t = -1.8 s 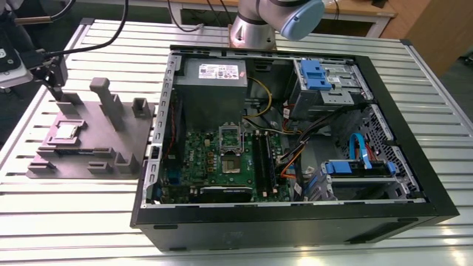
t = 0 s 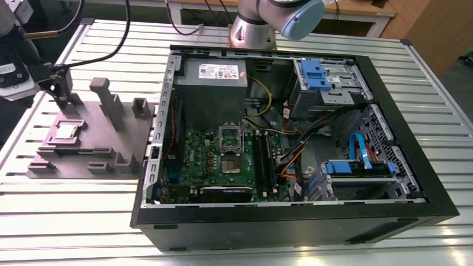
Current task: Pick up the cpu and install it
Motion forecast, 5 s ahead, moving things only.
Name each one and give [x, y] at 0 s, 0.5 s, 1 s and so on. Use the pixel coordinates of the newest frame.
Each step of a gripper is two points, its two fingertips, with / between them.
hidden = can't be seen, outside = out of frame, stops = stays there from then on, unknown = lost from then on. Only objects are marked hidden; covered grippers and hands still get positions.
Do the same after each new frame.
gripper: [64, 108]/[33, 108] [66, 110]/[35, 110] [67, 112]/[36, 111] [67, 113]/[37, 113] [69, 115]/[39, 114] [70, 117]/[41, 117] [71, 119]/[42, 119] [73, 121]/[44, 121] [75, 123]/[46, 123] [76, 125]/[48, 125] [77, 127]/[49, 127]

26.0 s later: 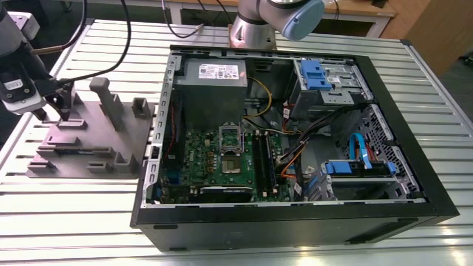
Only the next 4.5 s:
silver square CPU: [53, 115] [52, 114] [50, 112] [48, 110] [47, 109] [47, 109] [46, 108] [45, 107] [44, 105] [43, 103]
gripper: [67, 120]/[46, 120] [65, 118]/[45, 119] [64, 116]/[43, 117] [62, 114]/[41, 115] [60, 112]/[39, 112] [60, 111]/[39, 112] [60, 111]/[38, 111] [59, 110]/[38, 110] [58, 109]/[37, 109] [56, 107]/[34, 107]

